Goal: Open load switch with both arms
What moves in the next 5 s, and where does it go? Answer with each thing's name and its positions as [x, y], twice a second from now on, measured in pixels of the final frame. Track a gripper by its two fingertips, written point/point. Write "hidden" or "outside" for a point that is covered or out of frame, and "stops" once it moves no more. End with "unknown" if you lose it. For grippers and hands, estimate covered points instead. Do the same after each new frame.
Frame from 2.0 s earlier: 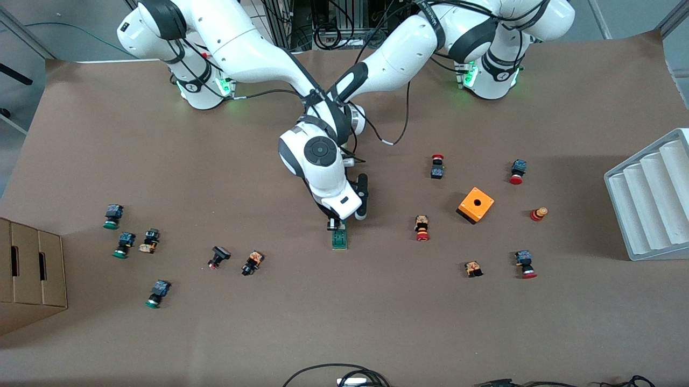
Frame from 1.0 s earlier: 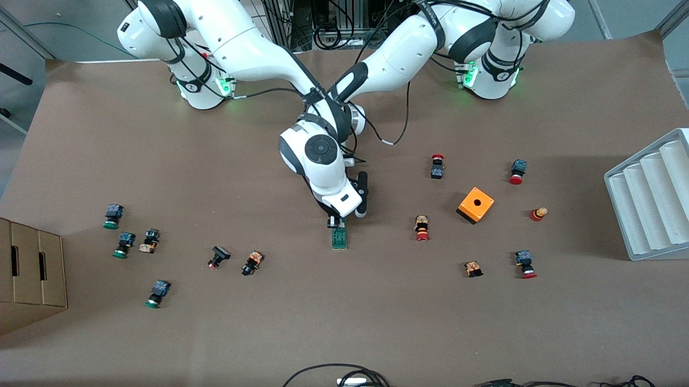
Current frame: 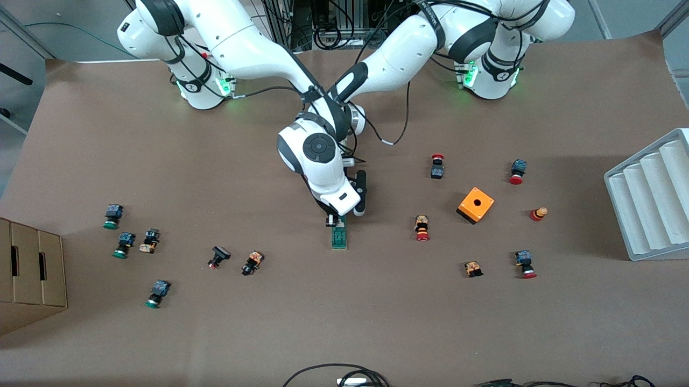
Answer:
robot's right gripper: [337, 222]/[337, 213] [336, 222]/[337, 213] [336, 221]/[337, 213] [337, 220]/[337, 212] [337, 220]/[337, 212] [337, 219]/[337, 211] [337, 220]/[338, 211] [338, 220]/[338, 212] [338, 221]/[338, 212] [337, 227]/[340, 202] [327, 233]/[333, 205]

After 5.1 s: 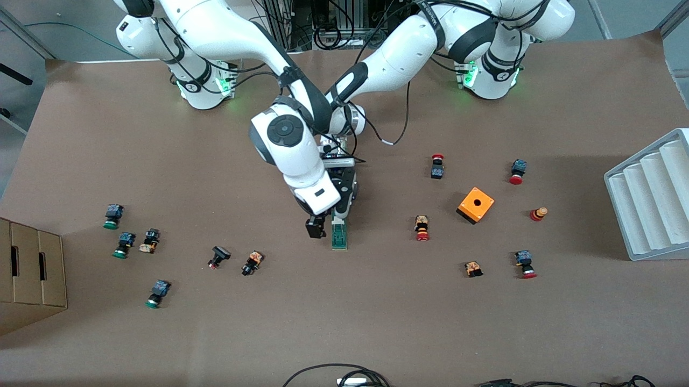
robot's left gripper: [330, 216]/[347, 215] [329, 215]/[347, 214] [325, 214]/[352, 212] [321, 208]/[348, 206] [325, 207]/[352, 205] [336, 203]/[364, 206] [354, 204]/[385, 213] [386, 200]/[422, 210] [442, 204]/[484, 214] [518, 198]/[563, 209] [559, 175]/[602, 180]
robot's right gripper: [324, 235]/[331, 207] [293, 247]/[315, 221] [256, 245]/[288, 228] [195, 243]/[230, 231] [140, 240]/[175, 233] [101, 237]/[138, 229] [87, 226]/[126, 217] [74, 222]/[115, 214] [65, 221]/[106, 214] [63, 220]/[103, 214] [67, 212]/[106, 205]

